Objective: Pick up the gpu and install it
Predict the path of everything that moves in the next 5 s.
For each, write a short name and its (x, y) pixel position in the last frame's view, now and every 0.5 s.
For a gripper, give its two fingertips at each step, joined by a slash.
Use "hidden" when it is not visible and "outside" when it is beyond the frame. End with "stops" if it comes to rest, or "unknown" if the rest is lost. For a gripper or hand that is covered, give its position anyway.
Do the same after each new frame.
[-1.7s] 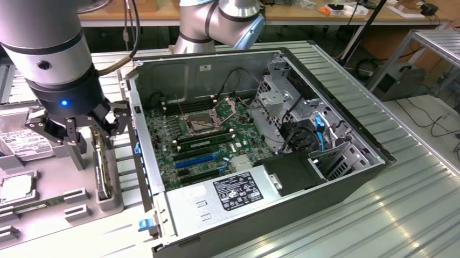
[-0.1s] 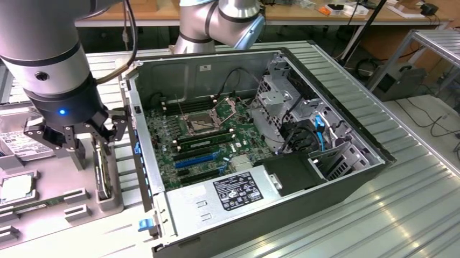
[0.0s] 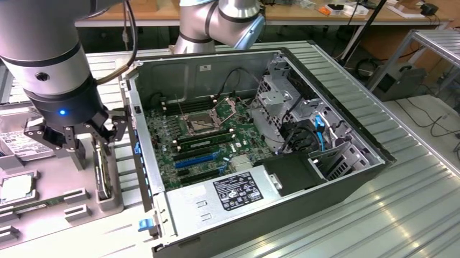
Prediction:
gripper: (162, 137)/(143, 138) (162, 138)/(143, 140) (163, 140)/(143, 141) (163, 141)/(144, 143) (163, 143)/(144, 145) (163, 145)/(145, 146) (164, 146)/(145, 148) stops

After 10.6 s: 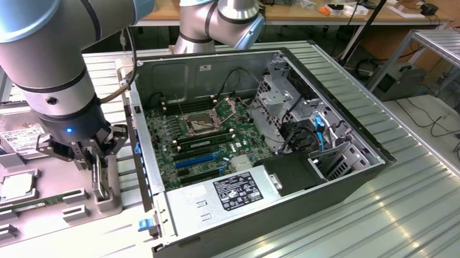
graphics card: (100, 166) (99, 164) (97, 162) (95, 158) (94, 155) (92, 152) (90, 149) (89, 147) (88, 145) (88, 143) (87, 141)
gripper: (158, 148)/(149, 149) (157, 146)/(149, 146) (157, 143)/(148, 144) (156, 140)/(147, 140) (155, 136)/(146, 137) (155, 133)/(145, 134) (154, 130)/(144, 130) (153, 127)/(144, 128) (153, 126)/(143, 126) stops

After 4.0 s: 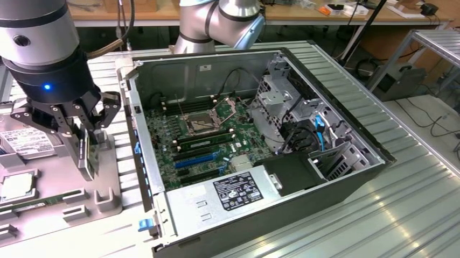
graphics card: (88, 145) (88, 143) (87, 141) (86, 140) (85, 139) (85, 138) (84, 137) (83, 134) (82, 132) (80, 128) (79, 125)
gripper: (153, 126)/(143, 126) (153, 124)/(143, 124) (152, 122)/(142, 123) (152, 120)/(142, 121) (151, 119)/(141, 120) (151, 119)/(141, 119) (151, 118)/(141, 118) (151, 116)/(141, 117) (150, 113)/(140, 114) (150, 110)/(139, 110) (149, 107)/(138, 107)

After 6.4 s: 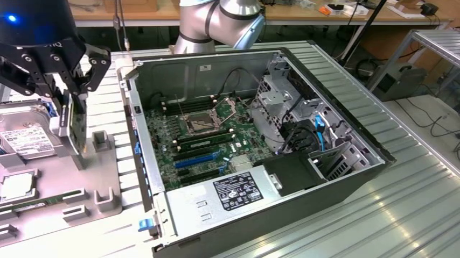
graphics card: (74, 115) (73, 112) (73, 109) (73, 106) (74, 104) (75, 102) (76, 100) (80, 98) (88, 96) (97, 95) (105, 94)
gripper: (147, 97)/(136, 97) (146, 93)/(135, 94) (145, 89)/(134, 90) (145, 88)/(134, 89) (145, 88)/(134, 88) (144, 83)/(133, 83) (145, 81)/(133, 81) (155, 81)/(143, 81) (161, 80)/(149, 80) (167, 80)/(155, 80) (173, 79)/(162, 80)

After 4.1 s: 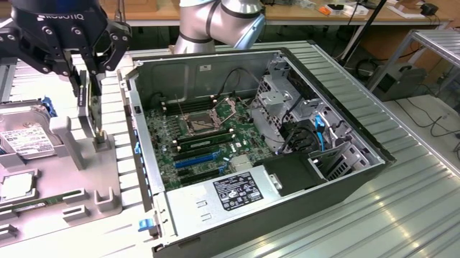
graphics card: (90, 96) (98, 95) (106, 93) (113, 92) (119, 91) (126, 90) (134, 89) (143, 88) (155, 86) (164, 85) (170, 84)
gripper: (162, 80)/(151, 80) (168, 80)/(157, 80) (174, 79)/(163, 80) (180, 79)/(169, 79) (187, 79)/(176, 79) (191, 78)/(180, 78) (198, 78)/(187, 78) (204, 77)/(194, 77) (213, 77)/(203, 77) (220, 76)/(210, 76) (226, 76)/(216, 76)

